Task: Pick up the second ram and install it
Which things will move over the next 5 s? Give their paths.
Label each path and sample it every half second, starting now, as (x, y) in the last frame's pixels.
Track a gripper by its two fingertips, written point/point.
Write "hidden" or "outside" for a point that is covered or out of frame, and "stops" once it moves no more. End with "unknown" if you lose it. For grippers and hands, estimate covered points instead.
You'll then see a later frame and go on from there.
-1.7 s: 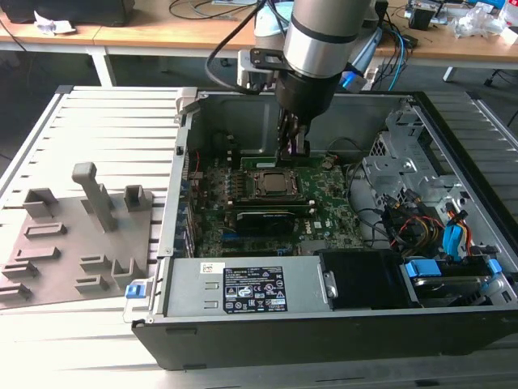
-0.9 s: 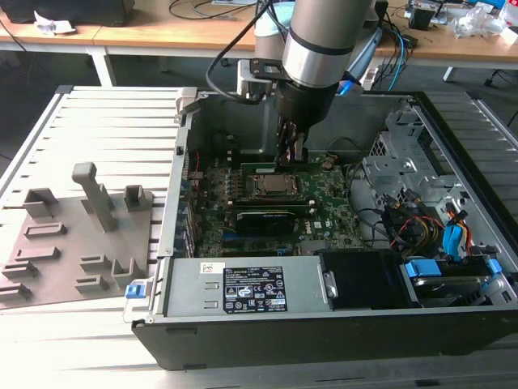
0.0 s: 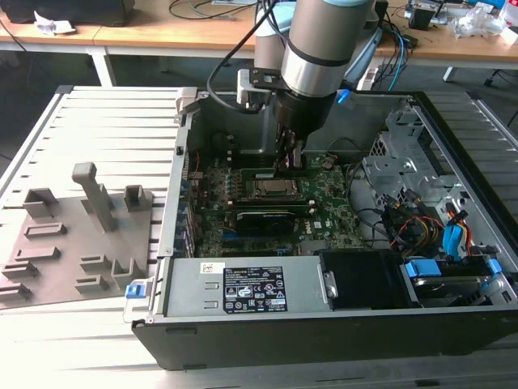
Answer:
green RAM stick: (280, 174) (280, 176) (279, 179) (278, 182) (278, 184) (277, 188) (275, 193) (273, 197) stops
gripper: (271, 190)/(271, 192) (271, 192)/(271, 194) (270, 195)/(271, 197) (270, 198)/(270, 200) (270, 200)/(270, 202) (266, 203)/(267, 204) (266, 213)/(267, 215) stops

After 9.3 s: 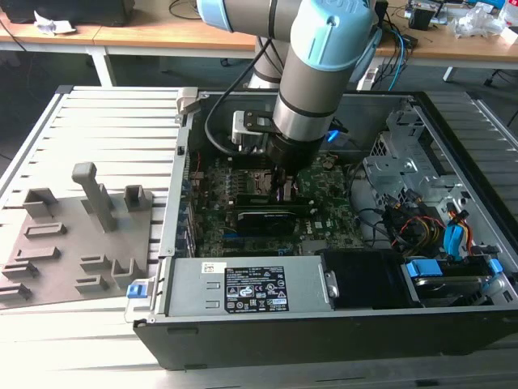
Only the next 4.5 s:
gripper: (268, 218)/(268, 220) (268, 217)/(268, 221) (268, 210)/(268, 216) (268, 200)/(268, 201) (268, 199)/(268, 200) (268, 199)/(268, 199) (285, 199)/(285, 200) (300, 205)/(300, 205) (299, 211)/(299, 211) (299, 212)/(299, 212)

